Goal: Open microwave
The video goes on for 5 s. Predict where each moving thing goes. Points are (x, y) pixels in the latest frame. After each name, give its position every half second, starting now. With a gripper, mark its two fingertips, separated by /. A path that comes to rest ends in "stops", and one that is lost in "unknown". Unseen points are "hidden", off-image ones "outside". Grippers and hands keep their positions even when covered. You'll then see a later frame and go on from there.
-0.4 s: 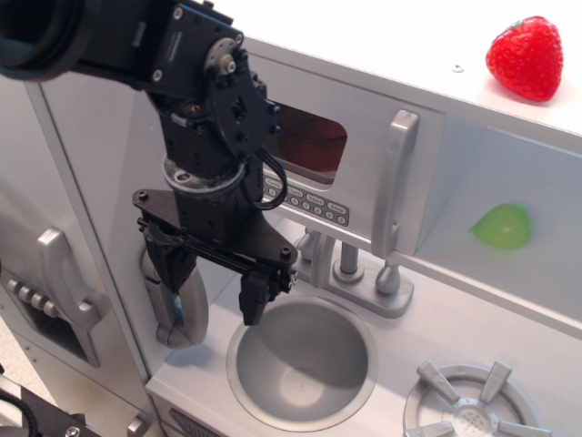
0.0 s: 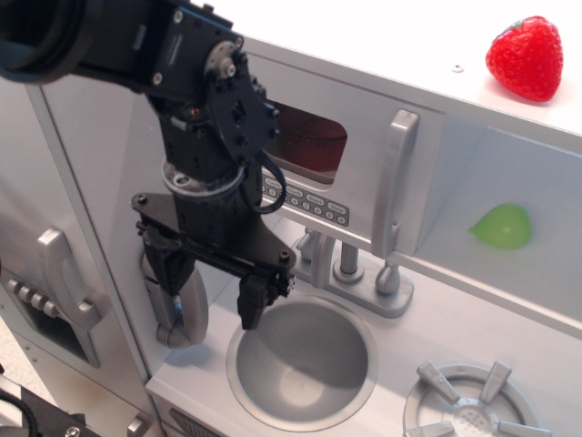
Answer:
white microwave door with gray handle: (299, 141) (299, 141) (299, 141) (299, 142) (298, 142) (297, 143) (295, 155) (293, 167) stops
black two-finger gripper: (173, 295)/(249, 329) (245, 261)/(328, 293) (317, 227)/(407, 257) (351, 209)/(431, 233) (361, 200)/(419, 217) (370, 191)/(407, 200) (321, 219)/(373, 238) (290, 246)/(362, 276) (385, 230)/(462, 263) (480, 214)/(562, 250) (439, 188)/(529, 226)

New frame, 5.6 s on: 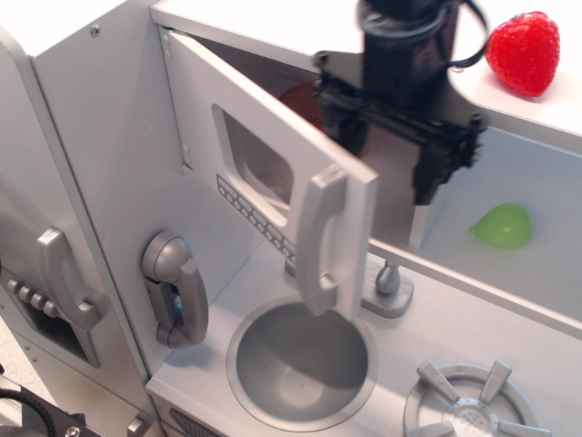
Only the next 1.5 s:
white microwave door with gray handle: (276, 180) (216, 206) (113, 232) (113, 228)
black two-finger gripper: (346, 166)/(422, 204) (247, 174)/(319, 212) (126, 173)/(198, 210) (177, 139)/(261, 169)

